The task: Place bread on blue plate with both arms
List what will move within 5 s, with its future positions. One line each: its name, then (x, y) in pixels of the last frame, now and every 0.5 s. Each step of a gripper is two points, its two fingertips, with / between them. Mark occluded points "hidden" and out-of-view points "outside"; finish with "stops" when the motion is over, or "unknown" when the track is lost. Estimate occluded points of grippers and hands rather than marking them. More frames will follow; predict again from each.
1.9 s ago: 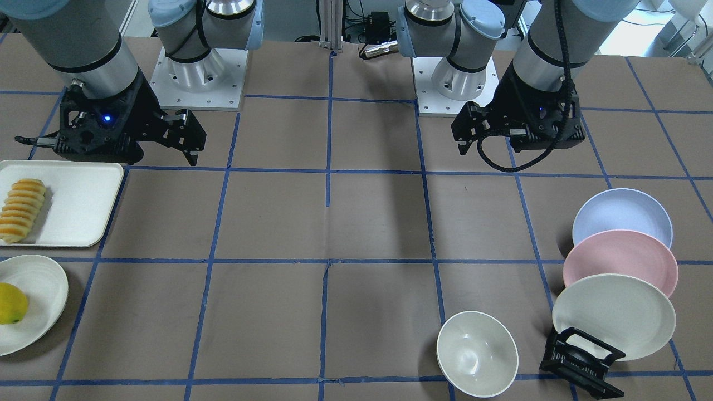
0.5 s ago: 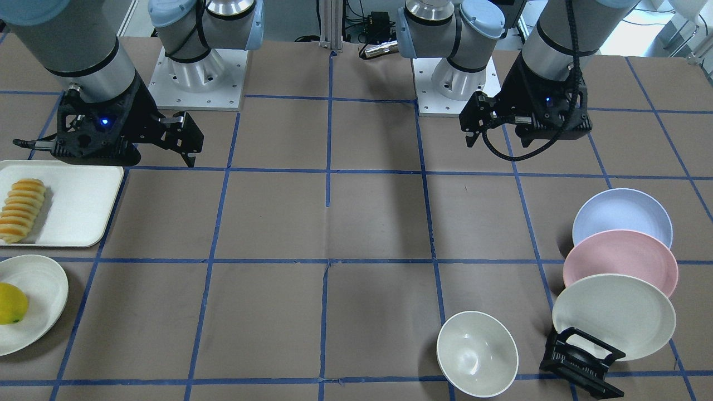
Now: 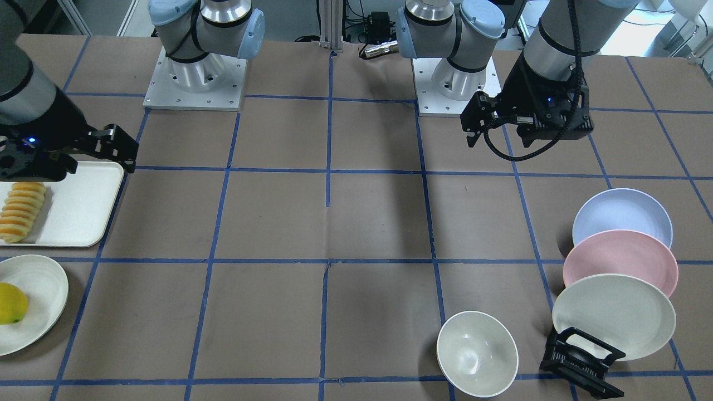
striped bread loaf: (21, 209) (21, 209) (21, 209) (21, 209) (21, 209) (21, 209) (21, 209) (15, 208) (10, 207) (4, 203) (4, 201)
blue plate: (622, 223) (622, 223) (622, 223) (622, 223) (622, 223) (622, 223) (622, 222) (629, 213) (635, 203) (639, 159) (590, 157)
robot's left gripper: (522, 144)/(472, 144) (577, 147)/(531, 155) (685, 141)/(646, 155) outside/(686, 161) (693, 179)/(666, 188) (680, 197)/(656, 208) (668, 204)/(650, 214) (657, 206)/(654, 208) (672, 194)/(672, 194) (683, 153)/(683, 153) (669, 111)/(669, 111)
robot's right gripper: (132, 168)/(79, 168) (42, 179)/outside (12, 200)/outside (24, 218)/outside (37, 217)/outside (41, 213)/(2, 216) (43, 213)/(6, 217) (37, 216)/(20, 217) (26, 215)/(12, 217) (18, 210)/(2, 212) (16, 209)/(0, 211)

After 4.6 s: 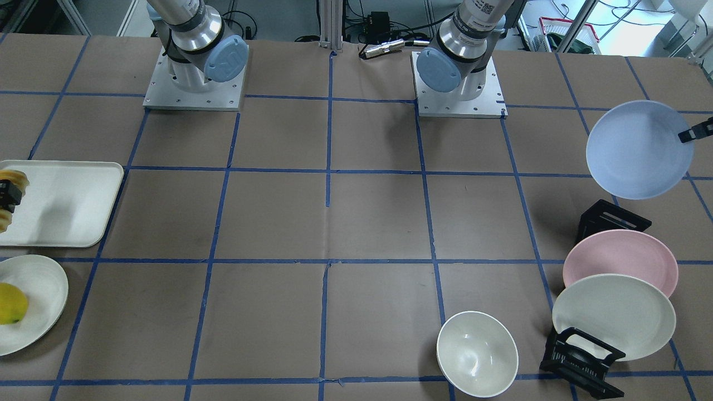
striped bread loaf: (3, 202) (4, 201) (4, 200) (13, 204) (24, 209) (41, 216) (106, 233) (164, 233) (221, 235) (272, 241) (311, 248)
blue plate: (639, 149) (577, 159) (514, 169) (449, 198) (384, 231) (327, 260) (319, 262) stops
robot's left gripper: (682, 140)/(682, 140) (661, 113)/(661, 113) (569, 150)/(569, 150) (448, 196)/(448, 196) (389, 234)/(389, 234) (370, 256)/(370, 256) (362, 256)/(362, 256) (367, 255)/(357, 255) (411, 258)/(373, 261) (516, 233)/(471, 239) (561, 165)/(509, 171)
robot's right gripper: (17, 210)/(2, 211) (16, 209)/(0, 211) (18, 209)/(2, 211) (24, 210)/(8, 212) (37, 216)/(21, 218) (61, 225)/(45, 226) (120, 238)/(104, 239) (173, 239)/(157, 241) (237, 239)/(222, 240) (297, 240)/(281, 240) (322, 249)/(303, 251)

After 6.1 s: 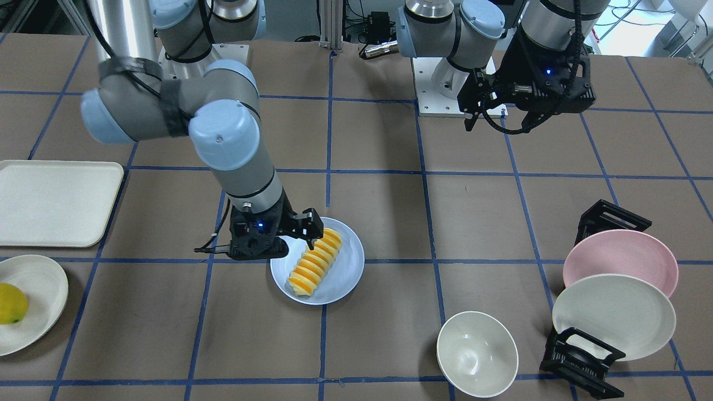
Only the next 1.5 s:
robot's right gripper: (309, 244)/(265, 247) (234, 187)/(182, 186) (214, 160)/(154, 163) (204, 157)/(142, 164)

